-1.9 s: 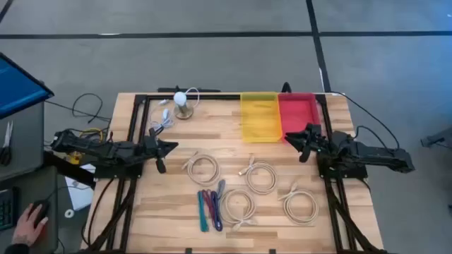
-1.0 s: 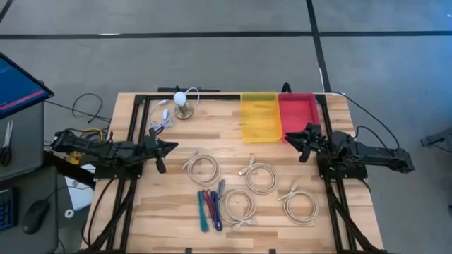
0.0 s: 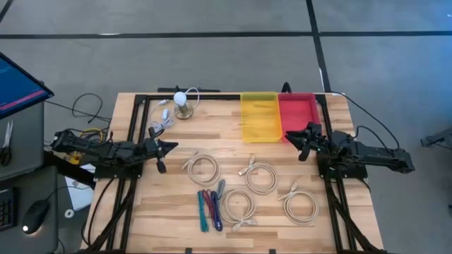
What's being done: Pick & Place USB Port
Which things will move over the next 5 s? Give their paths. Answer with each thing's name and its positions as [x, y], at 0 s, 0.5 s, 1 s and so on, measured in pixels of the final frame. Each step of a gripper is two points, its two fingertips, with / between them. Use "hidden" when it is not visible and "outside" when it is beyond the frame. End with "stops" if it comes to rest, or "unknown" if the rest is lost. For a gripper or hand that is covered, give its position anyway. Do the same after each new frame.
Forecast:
robot's left gripper: [179, 144]/[179, 144] [178, 144]/[179, 144] [178, 144]/[178, 144] [178, 143]/[178, 143] [177, 139]/[177, 139] [177, 139]/[177, 139] [177, 139]/[177, 139] [176, 138]/[176, 138] [175, 137]/[175, 137] [180, 136]/[180, 136] [190, 131]/[190, 132]
robot's right gripper: [285, 135]/[286, 132] [285, 135]/[286, 132] [285, 135]/[286, 132] [285, 135]/[286, 132] [285, 135]/[286, 132] [285, 135]/[286, 132] [285, 135]/[286, 132] [285, 134]/[286, 133] [290, 131]/[290, 128] [290, 134]/[291, 132] [290, 144]/[291, 141]

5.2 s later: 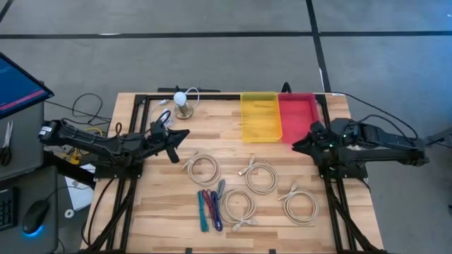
coiled beige USB cable: [299, 205] [299, 205] [299, 205] [299, 205] [299, 205] [299, 205] [299, 205] [300, 205] [301, 197] [303, 168] [301, 143]
robot's right gripper: [292, 149]/[292, 146] [304, 170]/[304, 167] [302, 176]/[302, 172] [313, 191]/[314, 187] [312, 194]/[314, 189] [307, 196]/[311, 188] [307, 198]/[310, 191] [309, 194]/[309, 193] [309, 185]/[309, 185] [311, 153]/[311, 153] [313, 136]/[314, 136]

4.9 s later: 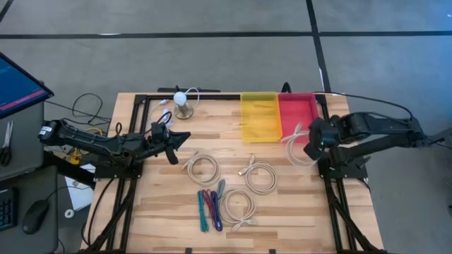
coiled beige USB cable: [301, 147] [300, 130] [299, 114] [295, 109] [296, 108] [295, 110] [295, 111] [296, 118] [297, 121] stops
robot's right gripper: [313, 137]/[313, 137] [302, 131]/[302, 131] [311, 104]/[311, 104] [308, 100]/[308, 99] [308, 100]/[308, 100] [305, 109]/[305, 109] [304, 105]/[304, 105] [309, 112]/[309, 112] [308, 114]/[310, 113] [294, 120]/[298, 115] [280, 129]/[281, 125]

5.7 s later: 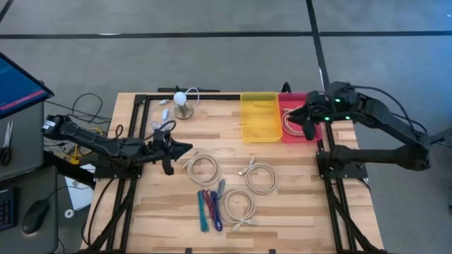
navy blue cable bundle: [216, 211] [216, 211] [216, 211] [216, 211] [216, 211] [216, 211] [216, 211] [216, 211] [218, 215] [219, 200] [222, 158]
robot's left gripper: [193, 146]/[193, 146] [209, 163]/[209, 163] [211, 191]/[211, 191] [210, 194]/[211, 195] [210, 198]/[214, 200] [212, 194]/[216, 195] [208, 195]/[212, 197] [210, 194]/[214, 196] [216, 198]/[218, 199] [223, 183]/[224, 183] [219, 142]/[220, 142]
robot's right gripper: [288, 118]/[289, 114] [310, 110]/[313, 107] [310, 115]/[313, 112] [304, 118]/[307, 115] [303, 114]/[306, 111] stops

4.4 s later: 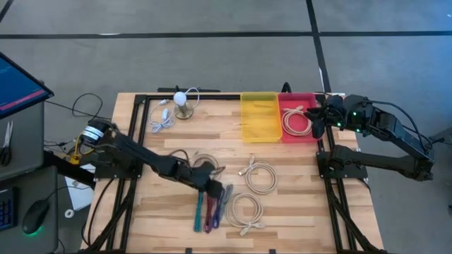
navy blue cable bundle: [218, 208] [222, 165] [223, 136] [225, 128] [225, 129] [225, 129] [226, 128] [229, 121] [238, 120] [247, 120] [255, 120]
robot's left gripper: [222, 190]/[222, 190] [221, 149]/[221, 149] [219, 120]/[219, 121] [219, 115]/[220, 116] [220, 117]/[220, 117] [220, 116]/[220, 117] [220, 116]/[220, 116] [219, 114]/[219, 117] [205, 109]/[206, 112] stops
robot's right gripper: [303, 113]/[306, 110] [303, 113]/[306, 110] [286, 123]/[287, 119] [257, 131]/[257, 125] [235, 140]/[237, 132] [226, 143]/[227, 137] [224, 140]/[224, 139] [229, 130]/[229, 130] [254, 118]/[254, 118] [258, 125]/[258, 125] [258, 127]/[259, 126]

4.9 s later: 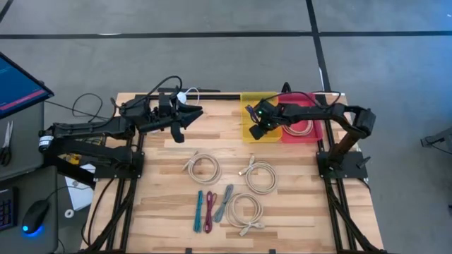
robot's right gripper: [259, 127]/[259, 127] [253, 123]/[256, 120] [257, 125]/[257, 121] [259, 131]/[259, 127] [270, 161]/[269, 154] [280, 177]/[278, 170] [280, 182]/[277, 174] [275, 184]/[272, 176] [276, 189]/[271, 181] [277, 188]/[272, 181] [273, 186]/[272, 185]

